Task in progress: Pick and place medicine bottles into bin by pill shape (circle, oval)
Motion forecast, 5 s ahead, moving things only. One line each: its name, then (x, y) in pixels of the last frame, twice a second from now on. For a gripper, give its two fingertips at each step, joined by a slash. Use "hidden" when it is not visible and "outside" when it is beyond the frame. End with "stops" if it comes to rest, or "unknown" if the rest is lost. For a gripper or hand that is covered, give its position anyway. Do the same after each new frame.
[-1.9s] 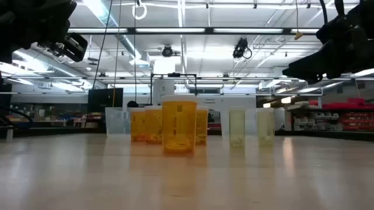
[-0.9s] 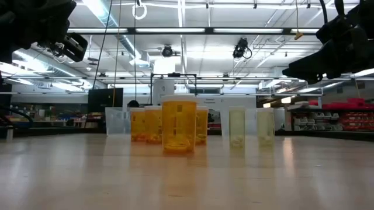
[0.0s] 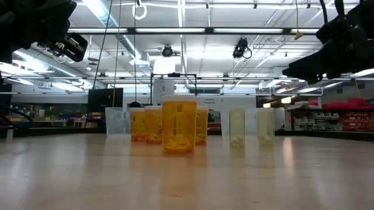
robot's left gripper: (78, 7)/(75, 5) (94, 11)/(93, 9) (101, 13)/(101, 13) (107, 12)/(107, 12) (132, 26)/(132, 26) (149, 38)/(150, 37) (146, 51)/(148, 48) (139, 56)/(142, 50) (128, 53)/(134, 44) (137, 58)/(145, 51) (138, 78)/(143, 74)

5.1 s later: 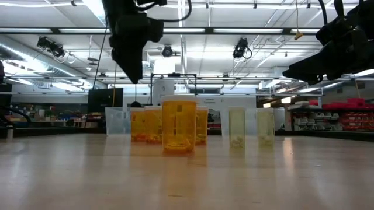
amber pill bottle with white cap: (140, 125) (140, 125) (140, 125) (140, 125) (140, 125) (141, 124) (141, 124) (144, 118) (146, 111) (151, 99) (157, 92)
robot's left gripper: (137, 83)/(140, 80) (129, 93)/(131, 91) (127, 106)/(127, 108) (130, 120)/(127, 125) (139, 122)/(138, 128) (143, 122)/(142, 128) (143, 122)/(141, 127) (141, 122)/(138, 126) (141, 116)/(139, 120) (152, 99)/(150, 101) (158, 91)/(157, 91)

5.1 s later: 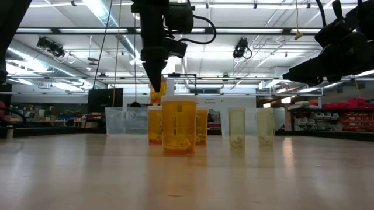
amber pill bottle with white cap: (158, 90) (154, 92) (152, 94) (152, 96) (153, 96) (151, 100) (148, 106) (144, 110) (139, 117) (135, 123) (133, 124)
robot's left gripper: (157, 91)/(157, 91) (153, 93)/(153, 94) (149, 95)/(152, 96) (149, 95)/(153, 96) (150, 95)/(154, 96) (150, 97)/(155, 99) (145, 106)/(150, 108) (142, 108)/(148, 110) (135, 111)/(142, 113) (130, 122)/(137, 124) (128, 120)/(135, 124)

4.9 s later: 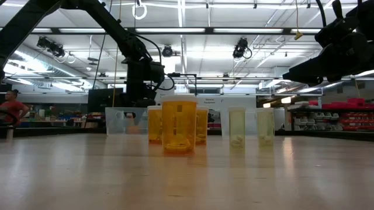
robot's left gripper: (129, 121)/(136, 124) (128, 119)/(136, 123) (130, 110)/(136, 116) (140, 103)/(146, 106) (148, 99)/(154, 102) (156, 99)/(161, 101) (161, 100)/(166, 98) (160, 98)/(164, 96) (157, 96)/(158, 92) (162, 92)/(161, 87) (162, 98)/(160, 94)

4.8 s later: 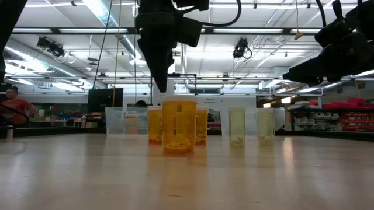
amber pill bottle with white cap: (158, 125) (158, 125) (158, 125) (157, 125) (154, 125) (150, 117) (153, 97) (154, 77) (156, 81) (156, 84) (152, 89)
robot's left gripper: (163, 92)/(161, 87) (161, 110)/(158, 109) (161, 119)/(157, 121) (161, 119)/(159, 120) (157, 119)/(154, 120) (150, 117)/(147, 118) (154, 95)/(153, 93) (155, 76)/(156, 73) (154, 79)/(157, 77) (155, 82)/(161, 81) (150, 84)/(157, 83)

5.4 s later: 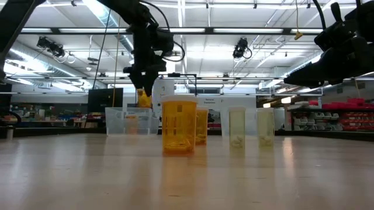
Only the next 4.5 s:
amber pill bottle with white cap: (144, 99) (132, 107) (129, 111) (124, 116) (124, 119) (124, 124) stops
robot's left gripper: (141, 95)/(148, 96) (131, 101)/(136, 103) (124, 109)/(128, 111) (122, 112)/(126, 114) (122, 112)/(127, 114) (122, 112)/(127, 114) (131, 105)/(136, 107) (148, 95)/(153, 96) (157, 91)/(159, 90) (165, 86)/(166, 83)

